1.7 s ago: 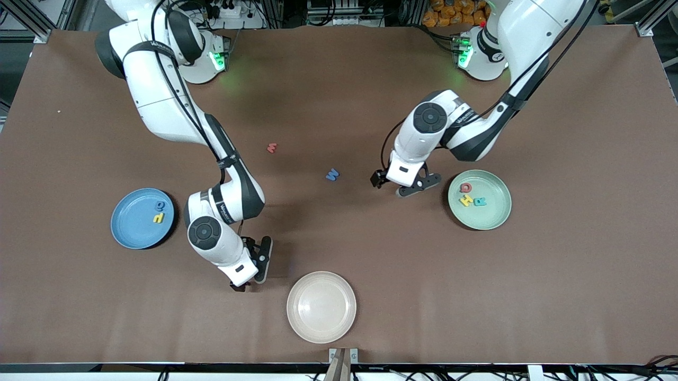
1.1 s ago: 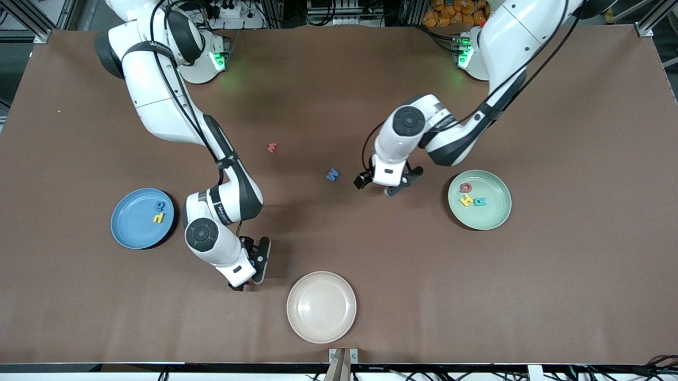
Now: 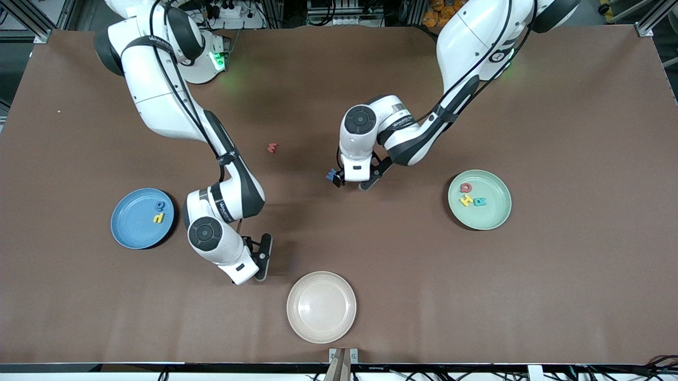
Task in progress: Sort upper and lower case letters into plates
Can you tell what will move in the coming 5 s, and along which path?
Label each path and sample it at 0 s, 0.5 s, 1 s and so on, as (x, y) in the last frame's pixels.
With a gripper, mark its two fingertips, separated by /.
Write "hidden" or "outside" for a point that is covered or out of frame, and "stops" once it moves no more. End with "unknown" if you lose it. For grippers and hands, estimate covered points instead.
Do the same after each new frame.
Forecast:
robot's left gripper: (343, 184)/(361, 165) (340, 192)/(354, 171) (334, 190)/(348, 169) (329, 190)/(342, 168) (328, 188)/(342, 166) (328, 187)/(341, 166) (329, 183)/(337, 171) (330, 182)/(336, 173) (336, 186)/(342, 177) (366, 191)/(374, 182) (413, 194)/(423, 187)
robot's right gripper: (249, 271)/(251, 260) (226, 270)/(228, 261) (168, 251)/(173, 243) (117, 219)/(124, 212) (123, 213)/(132, 207) (106, 225)/(133, 207) (97, 229)/(130, 219) (110, 224)/(143, 217) (135, 216)/(167, 214) (148, 213)/(179, 213) (198, 200)/(228, 204)

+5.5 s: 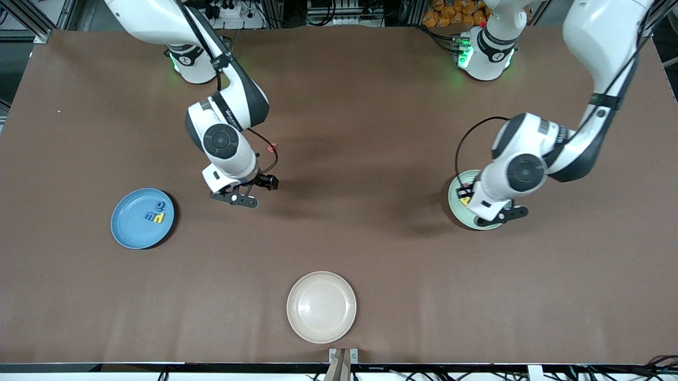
robot's left gripper: (468, 194)/(480, 190) (480, 194)/(491, 194) (462, 188)/(474, 188) (469, 186)/(480, 186) (472, 186)/(488, 187) (466, 186)/(493, 187) (453, 189)/(480, 188) (468, 178)/(504, 177) (538, 178)/(585, 181) (578, 155)/(632, 159) (595, 120)/(651, 122)
robot's right gripper: (241, 180)/(269, 186) (244, 163)/(270, 170) (247, 155)/(273, 163) (256, 153)/(281, 161) (258, 149)/(282, 156) (263, 146)/(286, 153) (263, 146)/(286, 153) (269, 148)/(284, 153) (275, 149)/(282, 151) (256, 173)/(262, 175) (198, 202)/(206, 203)

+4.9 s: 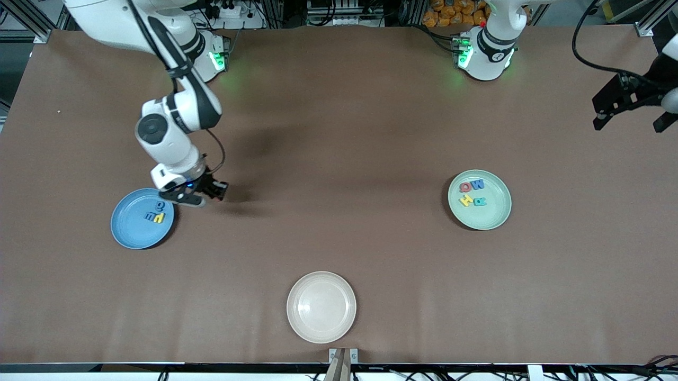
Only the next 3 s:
small red letter w: hidden (162, 213) (143, 222) stops
robot's left gripper: (596, 128)/(652, 129) (592, 115)/(648, 116) (585, 122)/(631, 123) (582, 125)/(630, 126) (579, 127)/(627, 129) (570, 135)/(616, 137) (568, 138)/(614, 139)
robot's right gripper: (213, 197)/(221, 198) (157, 210)/(165, 211) (116, 218)/(132, 217) (104, 211)/(137, 208) (89, 189)/(125, 186) (36, 171)/(84, 166) (18, 150)/(67, 150)

